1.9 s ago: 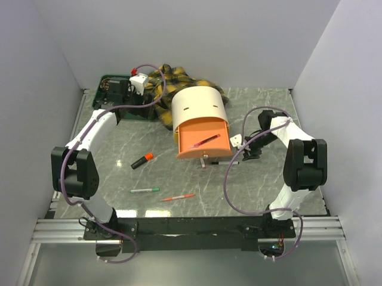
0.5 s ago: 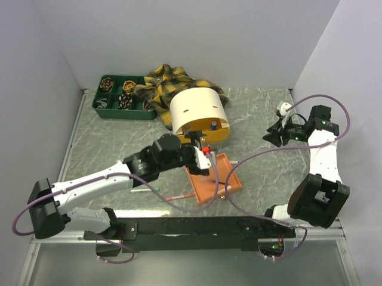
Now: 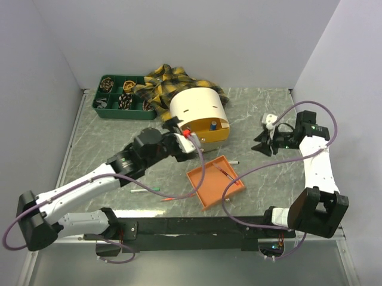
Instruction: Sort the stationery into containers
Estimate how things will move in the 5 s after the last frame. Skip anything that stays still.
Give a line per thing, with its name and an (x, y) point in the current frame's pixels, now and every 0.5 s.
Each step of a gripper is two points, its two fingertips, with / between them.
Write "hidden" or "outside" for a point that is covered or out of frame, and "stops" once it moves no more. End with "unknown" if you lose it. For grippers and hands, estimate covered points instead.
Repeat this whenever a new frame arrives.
orange drawer: (215, 182) (215, 182) (215, 182) (213, 180) (215, 158) (212, 154) (209, 143) (209, 143) (209, 141) (204, 143) (202, 144)
pink-red pen: (226, 174) (225, 175) (224, 175) (223, 173) (224, 153) hidden hidden hidden hidden hidden (209, 162)
robot's left gripper: (182, 121)/(194, 143) (136, 109)/(156, 119) (127, 99)/(148, 107) (123, 103)/(145, 110) (116, 102)/(139, 110) (120, 101)/(142, 109) (119, 105)/(141, 112) (117, 108)/(139, 114) stops
robot's right gripper: (251, 148)/(253, 141) (243, 188)/(238, 173) (236, 192)/(230, 183) (231, 194)/(230, 193) (232, 178)/(232, 178) (227, 173)/(227, 173) (222, 162)/(222, 162) (220, 161)/(220, 161) (220, 159)/(220, 159) (222, 161)/(222, 161) (221, 163)/(221, 163)

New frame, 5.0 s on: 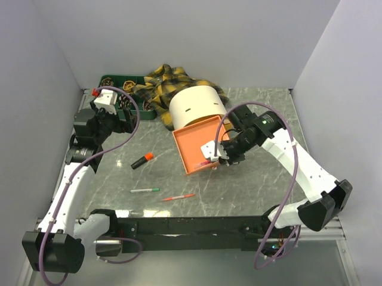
orange drawer: (201, 144) (212, 139) (211, 143) (208, 142) (209, 142) (210, 140) (211, 137) (211, 135) (209, 138) (209, 135) (210, 130)
pink-red pen: (208, 162) (215, 156) (215, 159) (213, 157) (215, 157) hidden hidden hidden hidden hidden hidden
robot's left gripper: (117, 111)/(138, 116) (117, 111)/(138, 116) (116, 110)/(137, 114) (117, 112)/(137, 116) (119, 115)/(139, 120) (122, 121)/(141, 127) (122, 121)/(141, 127) (125, 122)/(144, 129) (165, 81)/(169, 86) (196, 92)/(196, 92) (199, 97)/(199, 97)
robot's right gripper: (221, 163)/(221, 163) (228, 158)/(228, 158) (228, 161)/(228, 161) (225, 158)/(225, 158) (225, 158)/(225, 158) (227, 156)/(227, 156) (226, 151)/(226, 151) (225, 151)/(225, 151) (223, 154)/(223, 154) (222, 148)/(222, 148) (223, 141)/(223, 141)

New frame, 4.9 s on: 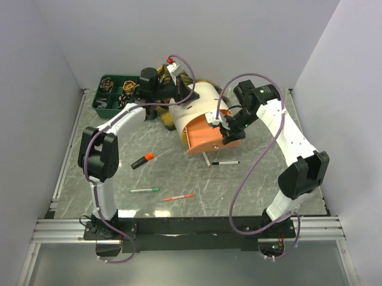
orange drawer: (210, 130) (212, 127) (215, 127) (216, 125) (216, 123) (216, 120) (216, 119) (215, 119) (213, 115) (214, 114) (216, 114)
robot's left gripper: (199, 97)/(199, 97) (200, 98)/(200, 98) (200, 98)/(200, 98) (203, 97)/(203, 97) (203, 97)/(203, 97) (204, 97)/(204, 97) (206, 96)/(206, 96) (206, 96)/(206, 96) (207, 97)/(207, 97) (207, 97)/(207, 97) (191, 97)/(198, 110)
robot's right gripper: (223, 142)/(223, 142) (227, 138)/(227, 138) (233, 135)/(233, 135) (234, 129)/(234, 129) (235, 122)/(235, 122) (234, 121)/(234, 121) (234, 116)/(234, 116) (235, 118)/(234, 117) (235, 104)/(232, 98) (242, 99)/(240, 90) (247, 128)/(250, 119)

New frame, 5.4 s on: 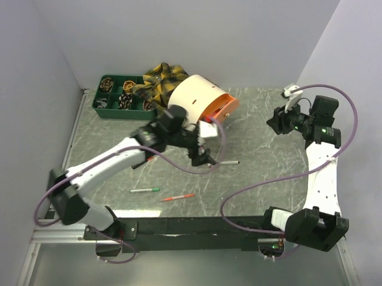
white marker with black cap: (225, 163) (225, 163) (225, 163) (226, 163) (231, 145) (238, 130) (253, 158) (255, 159) stops
robot's left gripper: (213, 140)/(215, 161) (233, 147)/(236, 162) (228, 158)/(230, 169) (230, 164)/(230, 165) (242, 147)/(242, 147) (220, 96)/(220, 96) (217, 101)/(221, 107) (242, 129)/(238, 151) (257, 155)/(254, 165) (262, 155)/(262, 163) (256, 157)/(257, 164)
robot's right gripper: (267, 121)/(274, 117) (269, 132)/(275, 128) (266, 135)/(272, 131) (267, 135)/(271, 132) (270, 134)/(273, 132) (272, 130)/(275, 128) (270, 135)/(275, 133) (293, 116)/(300, 116) (295, 115)/(302, 116) (297, 119)/(303, 119) (296, 120)/(302, 121)

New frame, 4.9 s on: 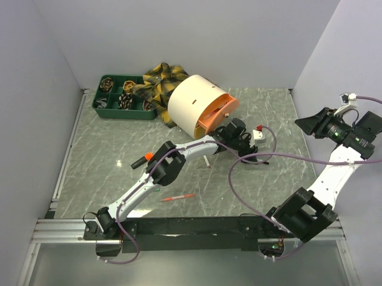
white marker with black cap: (255, 160) (255, 162) (252, 165) (248, 164) (237, 113) (212, 96) (214, 103) (216, 107) stops
robot's left gripper: (257, 156)/(257, 164) (255, 158)/(256, 162) (253, 165)/(253, 165) (246, 164)/(246, 164) (234, 114)/(234, 114) (209, 97)/(209, 97) (213, 105)/(213, 105) (213, 99)/(221, 108) (175, 150)/(178, 164) (142, 153)/(149, 166) (139, 153)/(145, 163)
robot's right gripper: (297, 120)/(302, 121) (296, 123)/(301, 123) (295, 125)/(299, 125) (300, 118)/(303, 119) (301, 115)/(304, 116) (301, 115)/(304, 116) (299, 117)/(303, 118) (299, 118)/(303, 119) (296, 121)/(300, 122) (290, 125)/(294, 126) (289, 125)/(293, 125)

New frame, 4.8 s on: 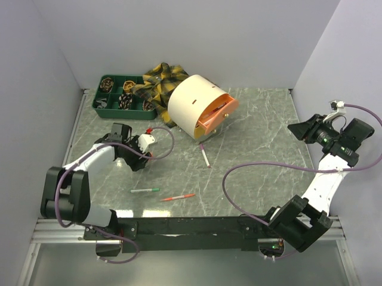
black highlighter with orange cap: (142, 161) (142, 161) (156, 137) (185, 105) (208, 114) (215, 143) (207, 177) (207, 177) (206, 176) (210, 183) (220, 198)
robot's left gripper: (138, 156)/(144, 167) (140, 156)/(145, 164) (146, 145)/(147, 147) (188, 103)/(189, 106) (213, 105)/(215, 108) (218, 101)/(220, 105) (200, 129)/(203, 144) (200, 161)/(206, 175) (203, 168)/(210, 180) (211, 172)/(211, 172) (214, 124)/(217, 131)
robot's right gripper: (289, 125)/(293, 125) (289, 125)/(293, 125) (291, 122)/(295, 122) (288, 120)/(292, 121) (286, 124)/(290, 124) (286, 124)/(290, 124) (283, 130)/(287, 130) (282, 132)/(287, 131) (277, 140)/(282, 138) (277, 140)/(282, 139) (280, 134)/(285, 133)

